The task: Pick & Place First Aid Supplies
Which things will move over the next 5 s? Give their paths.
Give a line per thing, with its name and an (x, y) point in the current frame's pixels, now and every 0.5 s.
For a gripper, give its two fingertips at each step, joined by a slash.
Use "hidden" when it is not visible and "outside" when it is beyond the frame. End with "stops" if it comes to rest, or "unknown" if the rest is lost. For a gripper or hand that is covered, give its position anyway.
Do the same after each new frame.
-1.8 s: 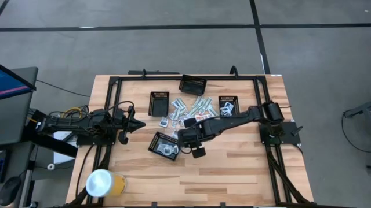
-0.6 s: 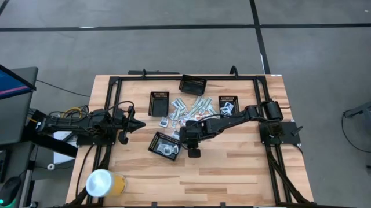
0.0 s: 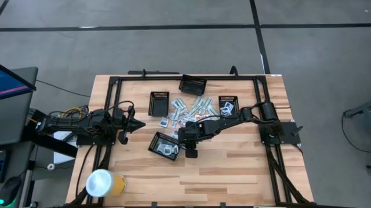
robot's right gripper: (185, 145)/(185, 142) (186, 142)/(186, 141) (188, 136)/(188, 136) (187, 129)/(187, 129) (173, 131)/(173, 131) (171, 144)/(171, 144) (172, 149)/(171, 147) (178, 139)/(176, 135) (196, 135)/(196, 132) (197, 137)/(197, 135) (199, 135)/(199, 132)

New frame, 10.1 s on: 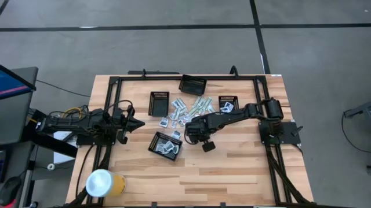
white and gray wipe packet: hidden (189, 125) (169, 136) (166, 141) stops
robot's right gripper: (201, 140)/(201, 140) (191, 126)/(191, 126) (171, 141)/(171, 141) (166, 147)/(166, 146) (168, 146)/(166, 142) (186, 125)/(185, 121) (190, 129)/(189, 125) (190, 132)/(189, 129) (190, 133)/(190, 129) (190, 131)/(190, 131) (182, 128)/(182, 128)

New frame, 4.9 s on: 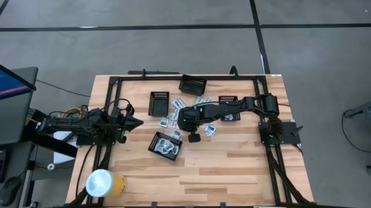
white and gray wipe packet: hidden hidden (166, 135) (161, 141) stops
robot's right gripper: (185, 129)/(185, 129) (171, 126)/(171, 125) (166, 137)/(165, 137) (163, 142)/(163, 142) (163, 143)/(163, 142) (163, 144)/(163, 141) (162, 134)/(162, 131) (186, 123)/(187, 120) (201, 116)/(201, 113) (212, 127)/(212, 125) (208, 133)/(208, 130)

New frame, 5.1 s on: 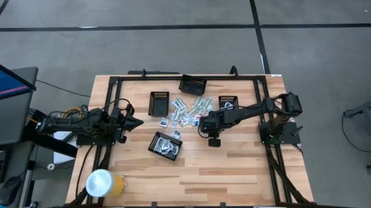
robot's right gripper: (209, 134)/(209, 131) (208, 133)/(208, 132) (208, 132)/(208, 132) (212, 120)/(212, 120) (222, 102)/(222, 102) (228, 104)/(228, 104) (225, 109)/(226, 107) (219, 113)/(219, 110) (206, 129)/(206, 126) (208, 136)/(207, 134) (208, 135)/(207, 135)

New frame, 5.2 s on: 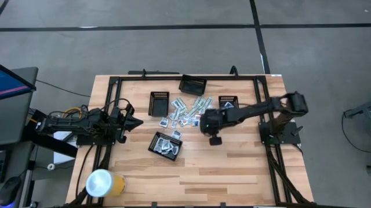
robot's right gripper: (206, 130)/(206, 130) (220, 109)/(220, 109) (224, 102)/(224, 102) (224, 103)/(224, 103) (224, 104)/(224, 104) (219, 106)/(220, 103) (200, 112)/(200, 109) (196, 127)/(195, 124) (196, 132)/(195, 129) (193, 122)/(193, 119) (195, 131)/(194, 128)

